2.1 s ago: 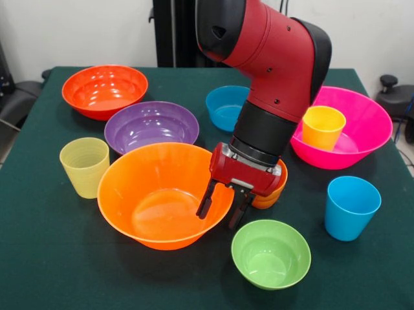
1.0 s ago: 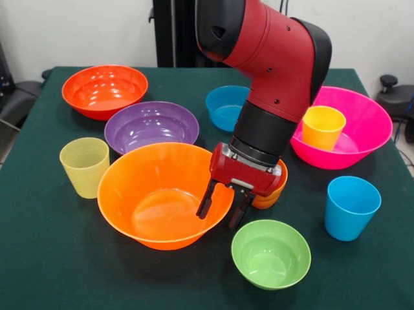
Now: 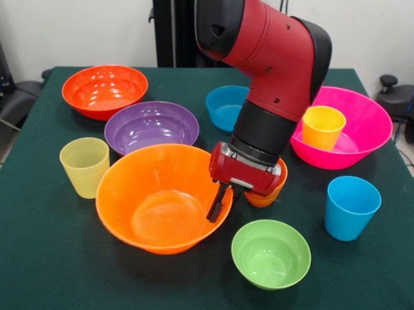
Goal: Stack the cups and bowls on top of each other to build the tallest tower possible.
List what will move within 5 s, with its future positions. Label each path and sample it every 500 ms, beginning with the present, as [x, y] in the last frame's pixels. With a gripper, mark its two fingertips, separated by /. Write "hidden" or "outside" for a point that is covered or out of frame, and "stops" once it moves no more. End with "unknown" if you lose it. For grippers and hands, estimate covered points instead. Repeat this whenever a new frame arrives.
large orange bowl: [164, 198] [161, 202] [161, 202] [162, 173] [162, 131] [168, 113] [180, 103] [200, 91] [216, 90] [235, 89] [264, 81]
gripper: [228, 227]/[212, 222] [218, 224]/[218, 224] [218, 224]/[218, 224] [216, 195]/[216, 195] [213, 148]/[213, 148] [220, 130]/[220, 130] [231, 120]/[231, 120] [249, 109]/[249, 109] [268, 107]/[268, 107] [285, 106]/[285, 106] [315, 98]/[315, 98]

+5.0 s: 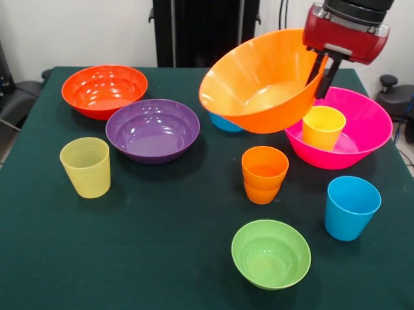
large orange bowl: [264, 81] [294, 72] [317, 67] [330, 64] [322, 71] [308, 79] [301, 86] [306, 85] [312, 87] [314, 87] [319, 87]
large pink bowl: [335, 127] [335, 127] [335, 127] [335, 127] [335, 127] [333, 126] [328, 120] stops
gripper: [318, 97]/[318, 97] [349, 88]/[349, 88] [372, 83]/[372, 83] [386, 79]/[386, 79] [370, 90]/[370, 90] [350, 102]/[350, 102] [346, 104]/[346, 104] [352, 102]/[352, 102] [360, 104]/[360, 104] [360, 104]/[360, 104] [365, 103]/[365, 103]

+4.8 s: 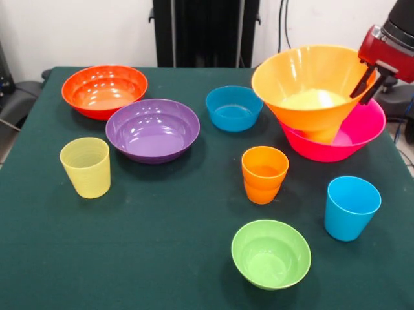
large orange bowl: [314, 87] [326, 86] [345, 83] [344, 84] [337, 88] [324, 95] [323, 94] [323, 94] [322, 94] [320, 94] [318, 94]
bright yellow cup: [322, 124] [332, 125] [344, 127] [344, 126] [341, 126] [336, 128] stops
gripper: [360, 104]/[360, 104] [372, 102]/[372, 102] [390, 98]/[390, 98] [390, 99]/[390, 99] [382, 104]/[382, 104] [368, 119]/[368, 119] [365, 121]/[365, 121] [365, 121]/[365, 121] [364, 121]/[364, 121] [362, 122]/[362, 122] [358, 123]/[358, 123]

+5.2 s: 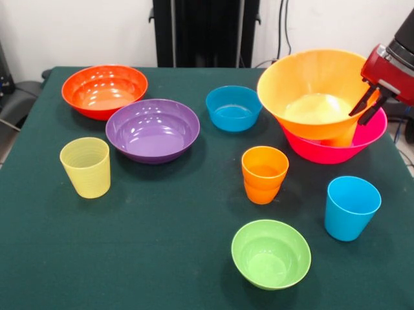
gripper: [358, 123]/[358, 123] [358, 123]/[358, 123] [358, 123]/[358, 123] [358, 123]/[358, 123] [358, 123]/[358, 123] [358, 123]/[358, 123] [355, 124]/[355, 124] [355, 124]/[355, 124] [355, 124]/[355, 124] [364, 131]/[343, 117] [364, 131]/[343, 117]

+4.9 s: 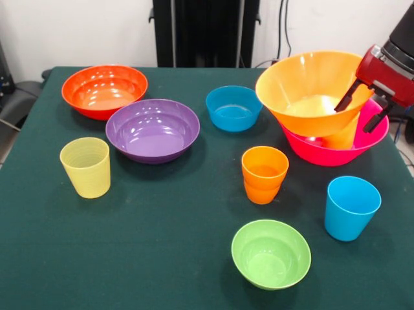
large orange bowl: [315, 93] [315, 93] [315, 93] [316, 93] [319, 95] [322, 96] [323, 97] [325, 98] [327, 99] [333, 100] [335, 100]
gripper: [364, 131]/[343, 117] [363, 132]/[342, 118] [363, 132]/[342, 118] [369, 130]/[348, 116] [382, 127]/[361, 114] [391, 125]/[369, 112] [391, 125]/[369, 112] [392, 123]/[370, 110] [395, 110]/[374, 98] [399, 108]/[378, 96] [401, 107]/[379, 95]

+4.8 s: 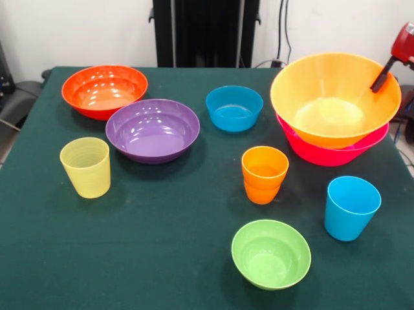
gripper: [401, 107]/[379, 95] [400, 107]/[378, 95] [402, 109]/[380, 97] [408, 86]/[385, 74] outside/[396, 52] outside/[400, 42] [372, 45]/[348, 33] [284, 45]/[263, 30] [256, 57]/[235, 43] [255, 74]/[232, 60] [254, 84]/[231, 70]

